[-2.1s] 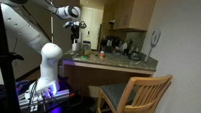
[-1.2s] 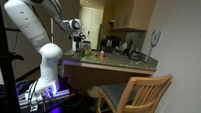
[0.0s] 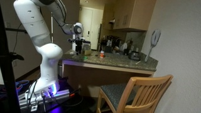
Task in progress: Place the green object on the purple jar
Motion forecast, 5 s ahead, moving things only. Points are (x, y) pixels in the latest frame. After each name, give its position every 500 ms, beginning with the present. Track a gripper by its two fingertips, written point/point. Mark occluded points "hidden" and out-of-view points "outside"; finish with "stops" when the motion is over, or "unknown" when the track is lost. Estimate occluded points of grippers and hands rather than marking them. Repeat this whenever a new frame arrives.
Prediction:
gripper: (78, 55)/(80, 54) (78, 54)/(81, 53) (83, 57)/(89, 56) (85, 58)/(91, 57) (84, 54)/(90, 53) (83, 57)/(89, 56) (83, 57)/(89, 56) (82, 56)/(87, 55) (82, 57)/(87, 55) (80, 57)/(85, 56) (80, 56)/(85, 54)

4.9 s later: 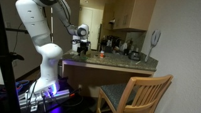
small green object: (84, 58) (84, 58) (84, 58) (84, 58) (84, 58) (84, 58) (86, 58) (87, 58) (89, 58) stops
gripper: (80, 56)/(85, 55) (79, 55)/(85, 54) (81, 55)/(87, 53) (81, 55)/(87, 54) (80, 55)/(86, 54) (79, 56)/(86, 56) (83, 58)/(89, 57) (85, 58)/(88, 57) (85, 58)/(87, 57) (83, 59)/(88, 57) (82, 59)/(88, 58)

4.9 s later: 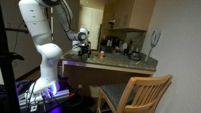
small green object: (90, 59) (90, 59) (90, 59) (90, 59) (89, 59) (89, 58) (89, 53) (89, 48) (87, 44) (84, 39) (85, 38)
gripper: (82, 59)/(88, 58) (83, 57)/(90, 56) (84, 58)/(91, 57) (86, 58)/(93, 57) (86, 59)/(92, 58) (86, 58)/(91, 58) (86, 57)/(91, 56) (87, 46)/(92, 45) (85, 45)/(90, 45) (82, 40)/(87, 39) (83, 40)/(88, 39)

